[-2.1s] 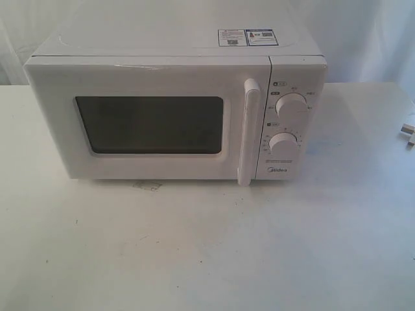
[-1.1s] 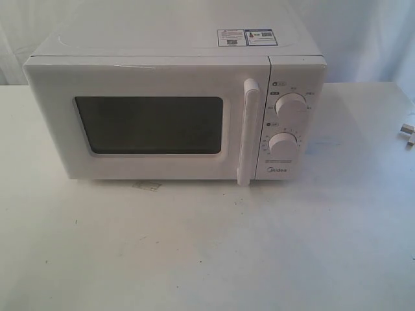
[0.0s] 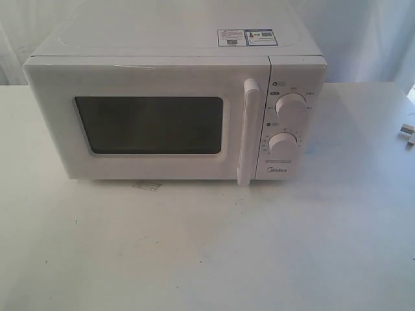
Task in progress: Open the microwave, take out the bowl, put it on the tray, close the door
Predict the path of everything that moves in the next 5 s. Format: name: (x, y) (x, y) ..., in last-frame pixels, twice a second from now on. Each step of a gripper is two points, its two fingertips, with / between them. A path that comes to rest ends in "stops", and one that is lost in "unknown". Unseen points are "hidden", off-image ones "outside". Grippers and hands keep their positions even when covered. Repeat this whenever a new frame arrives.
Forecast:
white microwave door: (152, 119) (152, 119) (152, 119) (152, 119) (152, 119) (152, 119) (152, 119) (152, 119) (151, 119) (150, 126) (147, 135)
robot's right gripper: outside outside outside (281, 130)/(281, 130) (273, 129)/(273, 129) (265, 116)/(274, 102) (238, 123)/(256, 101) (226, 122)/(244, 104) (237, 114)/(245, 107) (221, 156)/(224, 149) (222, 156)/(226, 149)

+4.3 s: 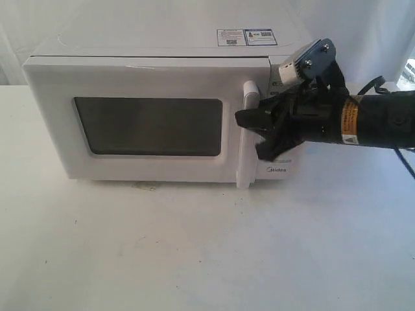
white microwave door: (151, 121) (147, 135) (147, 135) (147, 134) (148, 132) (148, 132) (141, 145) (122, 165) (90, 184) (44, 190) (35, 189)
robot's right gripper: (230, 125)/(237, 118) (221, 155)/(225, 148) (215, 166)/(228, 148) (224, 152)/(236, 146) (269, 133)/(279, 131) (236, 147)/(236, 147) (293, 159)/(293, 159) (237, 133)/(237, 133) (181, 185)/(181, 185) (138, 230)/(138, 230) (145, 176)/(145, 176)

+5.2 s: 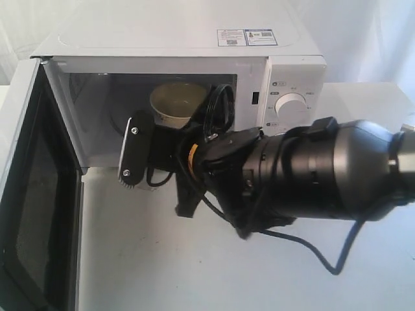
cream bowl: (182, 105) (182, 105) (182, 105) (182, 105) (182, 105) (182, 105) (182, 105) (182, 105) (180, 102) (176, 106) (200, 142)
robot's right gripper: (184, 146)/(184, 146) (179, 152)/(179, 152) (147, 161)/(148, 126) (166, 155)/(171, 119) (170, 141)/(178, 107) (168, 141)/(175, 110) (176, 136)/(184, 107) (172, 128)/(180, 101) (174, 118)/(175, 116) (154, 124)/(156, 122) (155, 173)/(157, 171)

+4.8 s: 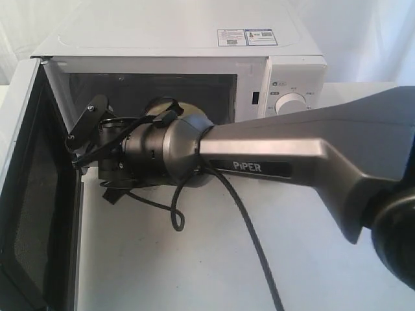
cream bowl: (174, 129) (239, 162) (304, 195) (351, 221) (337, 224) (336, 229) (337, 232) (336, 236) stops
robot's right gripper: (151, 154)/(153, 152) (179, 185)/(181, 182) (282, 210)/(285, 208) (316, 250)/(319, 248) (324, 239)/(327, 237) (311, 244)/(314, 243) (314, 244)/(317, 242) (303, 247)/(315, 239) (296, 236)/(309, 229) (305, 166)/(305, 166) (327, 128)/(327, 128)

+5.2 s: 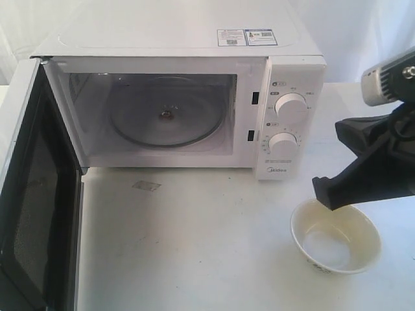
white microwave door: (35, 189) (35, 189) (61, 173) (126, 134) (152, 119) stops
robot's left gripper: outside outside outside (45, 68)/(45, 67) (21, 88)/(22, 89) outside outside stops
robot's right gripper: (338, 129)/(338, 129) (353, 125)/(353, 125) (353, 123)/(353, 123) (348, 122)/(348, 122) (271, 111)/(271, 111) (239, 82)/(239, 82) (224, 75)/(224, 75) (220, 77)/(220, 77) (218, 85)/(218, 84) (270, 54)/(270, 54) (287, 76)/(287, 76)

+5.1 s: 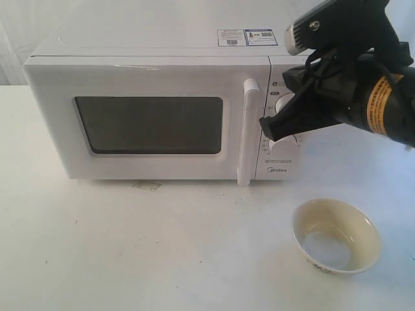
robot's right gripper: (287, 76)/(287, 76) (290, 75)/(290, 75) (289, 111)/(289, 111) (376, 157)/(376, 157) outside outside outside outside outside outside outside

